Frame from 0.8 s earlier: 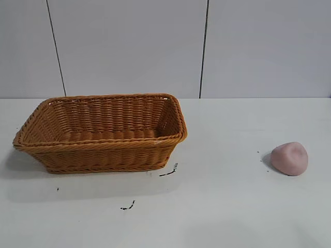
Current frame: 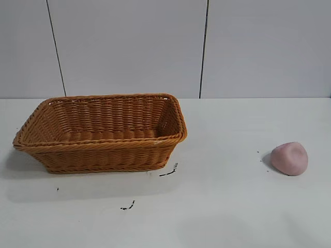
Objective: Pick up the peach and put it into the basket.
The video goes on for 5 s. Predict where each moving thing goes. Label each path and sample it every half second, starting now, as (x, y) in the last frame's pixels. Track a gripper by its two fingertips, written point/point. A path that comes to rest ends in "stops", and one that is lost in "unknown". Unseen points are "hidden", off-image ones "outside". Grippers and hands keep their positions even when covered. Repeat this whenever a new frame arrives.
pink peach: (290, 159) (290, 159) (290, 159) (290, 159) (290, 159) (254, 106) (219, 53) (167, 64) (115, 110) (114, 119) (113, 129)
black robot gripper: outside outside (293, 106)/(330, 105) (269, 150)/(318, 149) (277, 161)/(307, 156) (245, 108)/(268, 102) (212, 54)/(229, 48) (163, 65)/(175, 58) (116, 107)/(129, 101) (146, 91)/(169, 85) (175, 75)/(210, 70)

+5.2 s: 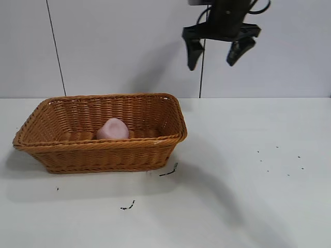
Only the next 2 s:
black robot gripper: (191, 70)/(231, 66) (253, 51)/(296, 51) (287, 19)/(330, 19) outside outside

